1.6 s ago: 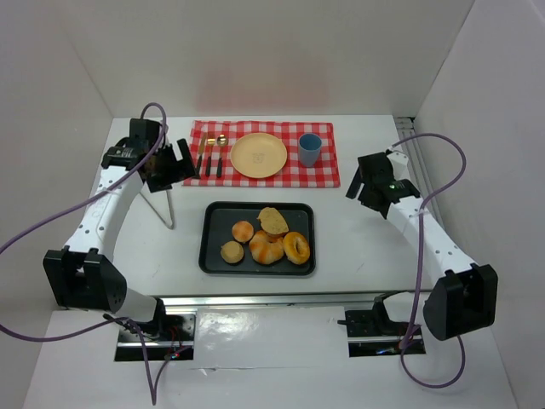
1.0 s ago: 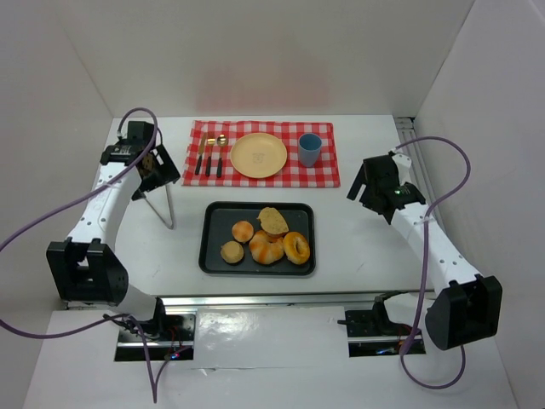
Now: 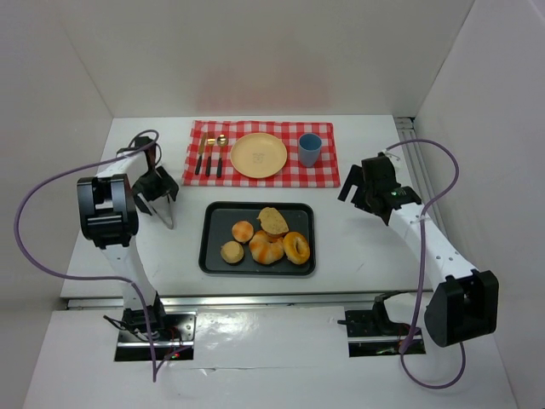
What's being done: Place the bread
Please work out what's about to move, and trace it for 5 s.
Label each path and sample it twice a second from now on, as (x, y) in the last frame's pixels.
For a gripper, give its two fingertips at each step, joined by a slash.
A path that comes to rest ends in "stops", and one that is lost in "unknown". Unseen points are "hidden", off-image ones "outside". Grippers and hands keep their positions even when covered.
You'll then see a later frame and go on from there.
metal tongs: (159, 203) (175, 204) (192, 206) (208, 207) (218, 220) (223, 229) (227, 236) (225, 230) (228, 209) (237, 179) (245, 162)
small round orange bun: (243, 231) (243, 231) (243, 231) (243, 231) (243, 231) (243, 231) (243, 231) (241, 220) (239, 211) hidden hidden
robot's left gripper: (151, 213)/(172, 200) (153, 200)/(164, 193) (161, 174)/(166, 172) (207, 201)/(215, 201) (211, 221)/(225, 223) (210, 229)/(227, 232) (212, 242)/(232, 244) (218, 248)/(230, 249) (223, 192)/(234, 191) (239, 159)/(250, 157) (235, 160)/(253, 158)
robot's right gripper: (344, 196)/(371, 207) (343, 196)/(371, 207) (343, 195)/(370, 206) (346, 189)/(373, 200) (351, 184)/(379, 196) (353, 182)/(381, 195) (351, 184)/(379, 196) stops

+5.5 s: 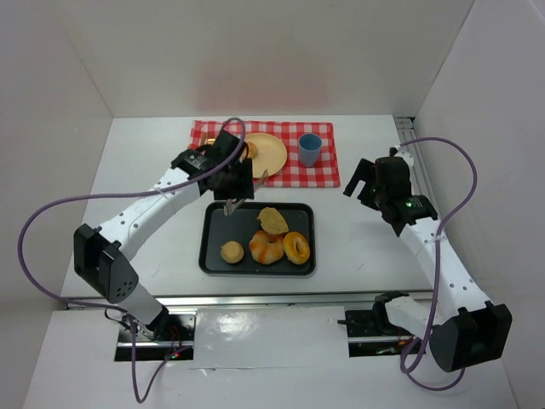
metal tongs: (244, 193) (245, 228) (250, 224) (247, 189) (247, 153) (250, 158) (247, 194) (243, 230) (243, 234) (247, 199) (251, 164)
bread slice: (272, 221) (274, 220) (277, 213) (272, 176) (263, 146) stops
large striped bread roll: (267, 247) (267, 247) (267, 247) (267, 247) (267, 247) (267, 247) (267, 247) (267, 247) (268, 229) (268, 189) (269, 149)
robot's left gripper: (233, 198)/(252, 196) (235, 238)/(254, 234) (249, 235)/(257, 233) (245, 183)/(252, 181) (244, 163)/(251, 160) (236, 150)/(253, 144) (234, 196)/(252, 195) (230, 245)/(249, 243) (239, 255)/(242, 255) (236, 212)/(237, 212) (248, 158)/(249, 158)

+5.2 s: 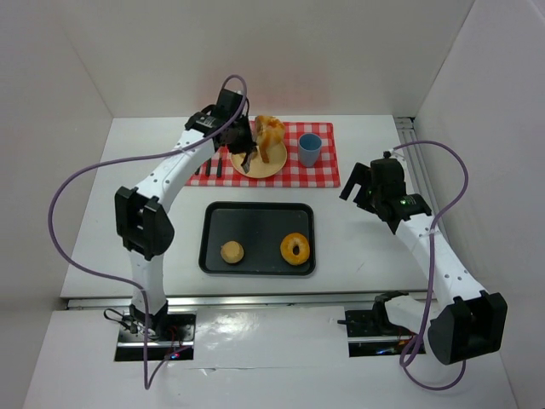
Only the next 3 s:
metal tongs: (253, 149) (249, 152) (245, 155) (250, 162) (253, 160) (212, 158) (173, 170)
large striped bread roll: (269, 133) (266, 137) (264, 142) (265, 151) (267, 157) stops
robot's left gripper: (253, 150)/(254, 149) (233, 151)/(234, 151) (244, 159)/(245, 159) (250, 171)/(255, 171) (245, 164)/(259, 163) (215, 156)/(230, 154) (162, 182)/(174, 177)

